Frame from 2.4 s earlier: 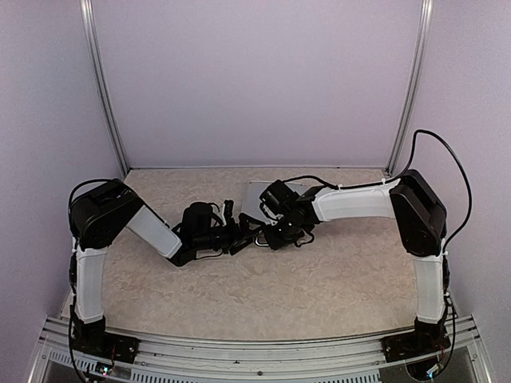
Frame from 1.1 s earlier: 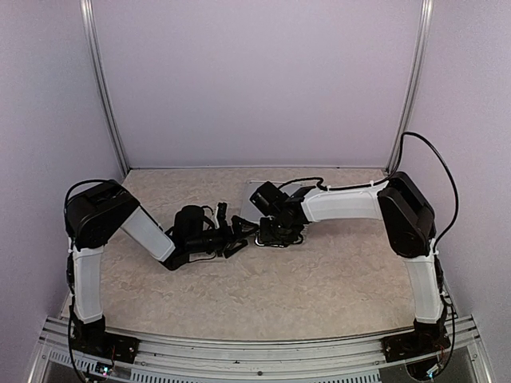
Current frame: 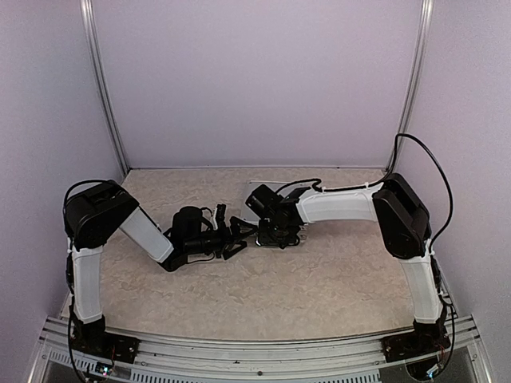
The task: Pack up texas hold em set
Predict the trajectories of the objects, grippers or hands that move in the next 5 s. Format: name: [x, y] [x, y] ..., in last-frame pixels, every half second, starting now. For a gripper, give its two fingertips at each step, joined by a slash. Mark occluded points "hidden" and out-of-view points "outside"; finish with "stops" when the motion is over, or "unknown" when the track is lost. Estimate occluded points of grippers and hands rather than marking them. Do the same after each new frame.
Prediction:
aluminum poker case: [275, 212] [275, 212] [274, 211] [273, 210] [273, 206] [274, 200] [274, 194] [274, 189] stops
robot's left gripper: [247, 243]/[258, 228] [247, 243]/[257, 228] [244, 238]/[254, 223] [244, 239]/[254, 223] [241, 232]/[250, 216] [246, 194]/[250, 178] [250, 192]/[252, 176] [257, 188]/[261, 173] [266, 202]/[272, 187] [263, 210]/[272, 196] [256, 213]/[265, 198]
robot's right gripper: [269, 239]/[276, 239] [271, 235]/[277, 235] [269, 223]/[275, 223] [269, 225]/[276, 224] [269, 203]/[278, 202] [271, 191]/[282, 191] [283, 150]/[297, 150] [285, 148]/[301, 146] [290, 153]/[306, 151] [287, 167]/[303, 165] [277, 209]/[292, 205]

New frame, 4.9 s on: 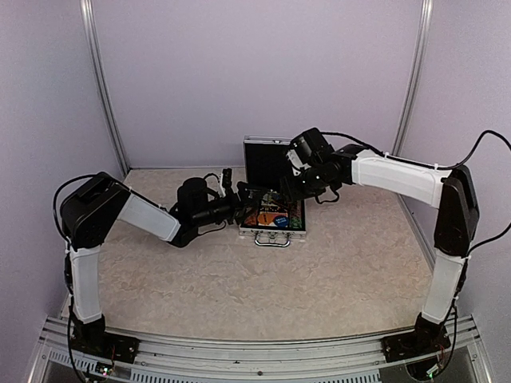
robot's left gripper: [258, 205]/[267, 190] [257, 222]/[266, 208] [246, 216]/[255, 200] [245, 216]/[253, 200] [243, 216]/[251, 201] [242, 217]/[249, 201] [242, 219]/[250, 203] [243, 220]/[251, 204] [248, 223]/[256, 207] [254, 224]/[261, 208] [256, 230]/[264, 215]
robot's right gripper: [281, 194]/[296, 191] [273, 232]/[287, 230] [260, 245]/[276, 244] [258, 237]/[273, 237] [264, 238]/[278, 238] [265, 236]/[276, 236] [266, 237]/[277, 238] [270, 239]/[275, 239] [271, 238]/[276, 238] [275, 239]/[279, 239] [276, 233]/[281, 233]

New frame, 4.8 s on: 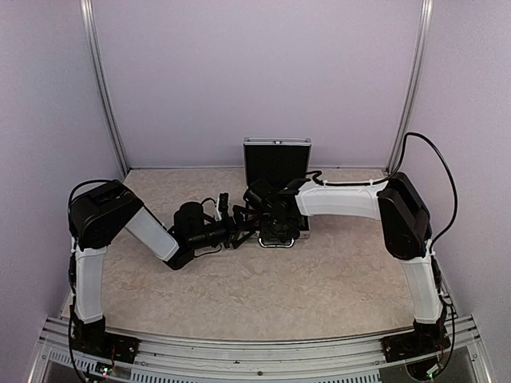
robot's left gripper: [255, 230]/[262, 214] [257, 230]/[265, 215] [263, 227]/[271, 213] [267, 226]/[277, 213] [276, 228]/[287, 215] [285, 232]/[296, 220] [286, 237]/[297, 226] [267, 247]/[281, 234] [279, 254]/[295, 243] [285, 252]/[307, 241] [270, 249]/[296, 238]
robot's right gripper: [275, 234]/[280, 234] [277, 233]/[282, 233] [280, 231]/[284, 231] [284, 230]/[288, 230] [293, 232]/[296, 232] [300, 237]/[303, 237] [298, 241]/[312, 242] [307, 219]/[321, 222] [305, 232]/[320, 235] [313, 221]/[329, 225] [308, 226]/[323, 230]

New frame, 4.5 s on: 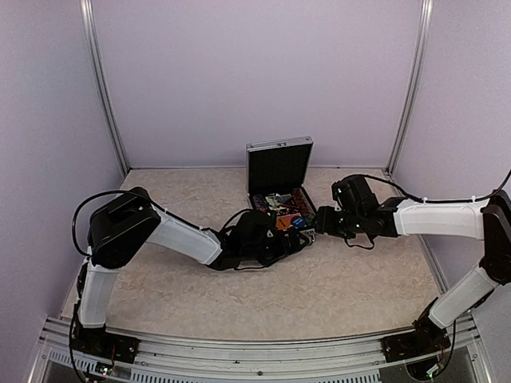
robot's left gripper: [285, 252]/[307, 241] [270, 249]/[296, 238] [281, 246]/[305, 234] [286, 250]/[305, 235] [285, 250]/[303, 233] [284, 246]/[301, 229] [290, 238]/[303, 219] [291, 234]/[303, 215] [285, 232]/[296, 213] [285, 237]/[297, 219] [281, 246]/[293, 228]
robot's right gripper: [313, 221]/[329, 225] [308, 226]/[323, 230] [316, 233]/[331, 237] [317, 238]/[330, 243] [329, 243]/[339, 250] [329, 242]/[337, 250] [326, 246]/[335, 254] [313, 239]/[321, 246] [299, 239]/[306, 244] [295, 239]/[304, 241] [290, 240]/[299, 241]

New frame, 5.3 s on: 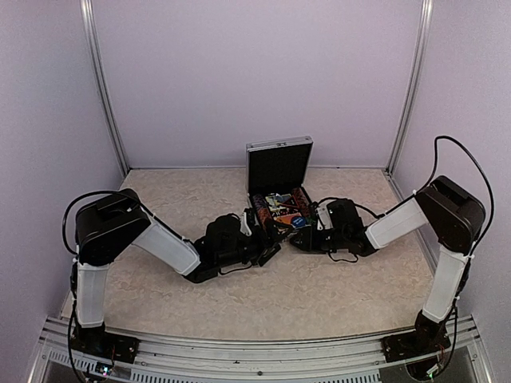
robot's left gripper: [280, 246]/[293, 228] [280, 247]/[293, 229] [277, 249]/[290, 232] [271, 248]/[284, 230] [267, 237]/[280, 220] [257, 226]/[270, 209] [257, 226]/[270, 209] [257, 226]/[270, 209] [256, 226]/[270, 209] [257, 224]/[270, 207] [249, 224]/[261, 207]

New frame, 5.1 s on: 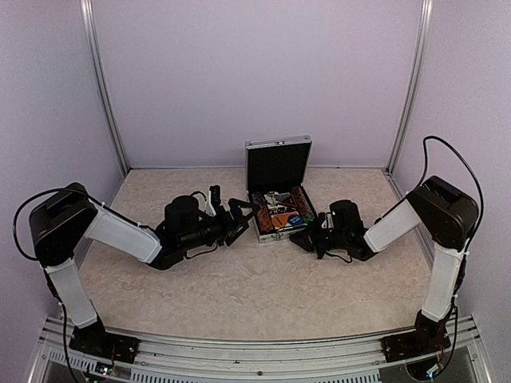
robot's left gripper: [248, 224]/[259, 207] [248, 228]/[258, 211] [258, 237]/[269, 222] [273, 248]/[283, 234] [285, 246]/[295, 233] [291, 240]/[303, 227] [295, 241]/[306, 224] [272, 241]/[280, 220] [271, 238]/[281, 218] [263, 235]/[271, 221] [259, 234]/[265, 221]
robot's right gripper: [291, 236]/[291, 236] [291, 235]/[291, 235] [290, 232]/[290, 232] [290, 228]/[290, 228] [290, 228]/[290, 228] [291, 228]/[291, 228] [294, 225]/[294, 225] [293, 224]/[293, 224] [292, 223]/[292, 223] stops

